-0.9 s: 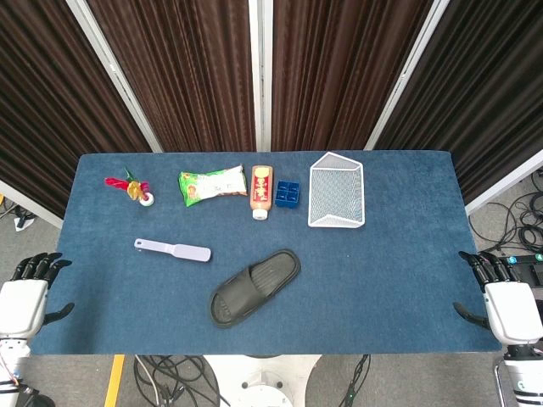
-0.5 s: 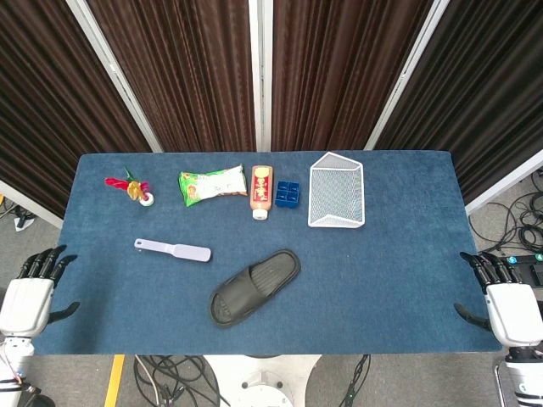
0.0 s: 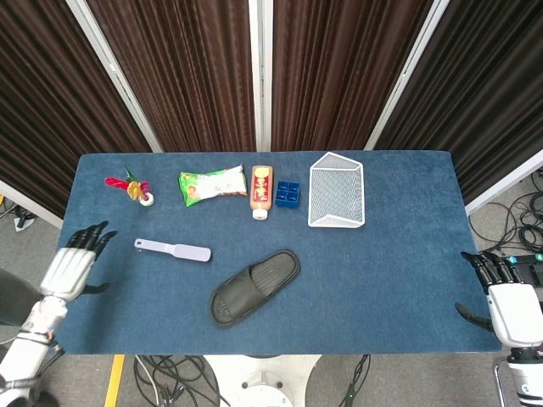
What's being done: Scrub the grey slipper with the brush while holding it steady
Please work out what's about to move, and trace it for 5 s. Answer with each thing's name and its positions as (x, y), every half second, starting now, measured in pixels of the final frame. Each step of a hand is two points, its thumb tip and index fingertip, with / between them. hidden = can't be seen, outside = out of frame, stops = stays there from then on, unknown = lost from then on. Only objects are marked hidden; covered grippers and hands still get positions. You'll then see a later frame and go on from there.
lavender brush: (173, 250) (173, 250) (173, 250) (173, 250) (174, 250) (175, 249) (182, 239) (198, 253) (207, 279) (221, 290) (223, 292)
left robot hand: (109, 285)/(116, 232) (137, 263)/(148, 228) (150, 259)/(157, 240) (154, 263)/(156, 242) (156, 258)/(158, 243) (159, 255)/(161, 243) (168, 250)/(171, 236) (183, 264)/(188, 248) (189, 287)/(197, 272) (200, 296)/(209, 281) (202, 297)/(211, 282)
right robot hand: (456, 304)/(462, 253) (460, 304)/(466, 252) (459, 302)/(465, 250) (460, 304)/(467, 252) (461, 306)/(469, 254) (460, 307)/(467, 256) (447, 307)/(450, 256) (392, 302)/(375, 255) (337, 296)/(302, 256) (312, 290)/(276, 255) (297, 283)/(268, 254)

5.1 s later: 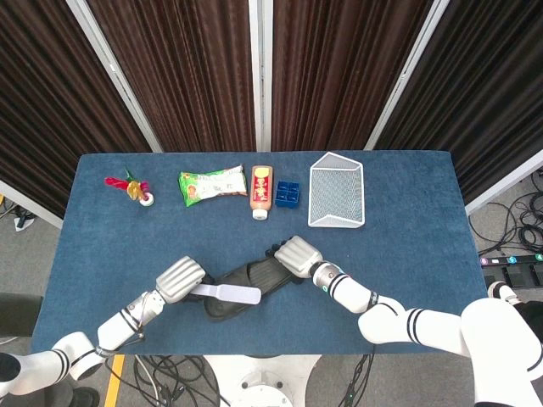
lavender brush: (223, 292) (220, 289) (208, 278) (206, 272) (211, 282) (203, 269) (212, 280) (194, 257) (179, 245) (176, 241) (181, 247)
dark grey slipper: (251, 287) (252, 280) (251, 279) (250, 277) (250, 277) (249, 276) (248, 274) (244, 263) stops
left robot hand: (202, 298)/(211, 282) (201, 293)/(210, 280) (189, 281)/(199, 267) (187, 279)/(195, 264) (194, 285)/(204, 270) (185, 274)/(193, 259) (192, 285)/(200, 270) (176, 263)/(182, 248) (165, 255)/(169, 239) (151, 255)/(152, 231) (113, 262)/(109, 225)
right robot hand: (294, 282)/(266, 254) (295, 277)/(275, 245) (296, 277)/(277, 244) (297, 277)/(277, 243) (298, 277)/(278, 244) (299, 277)/(278, 245) (299, 278)/(279, 247) (300, 279)/(279, 253) (310, 271)/(285, 235) (345, 261)/(320, 213) (400, 265)/(390, 214)

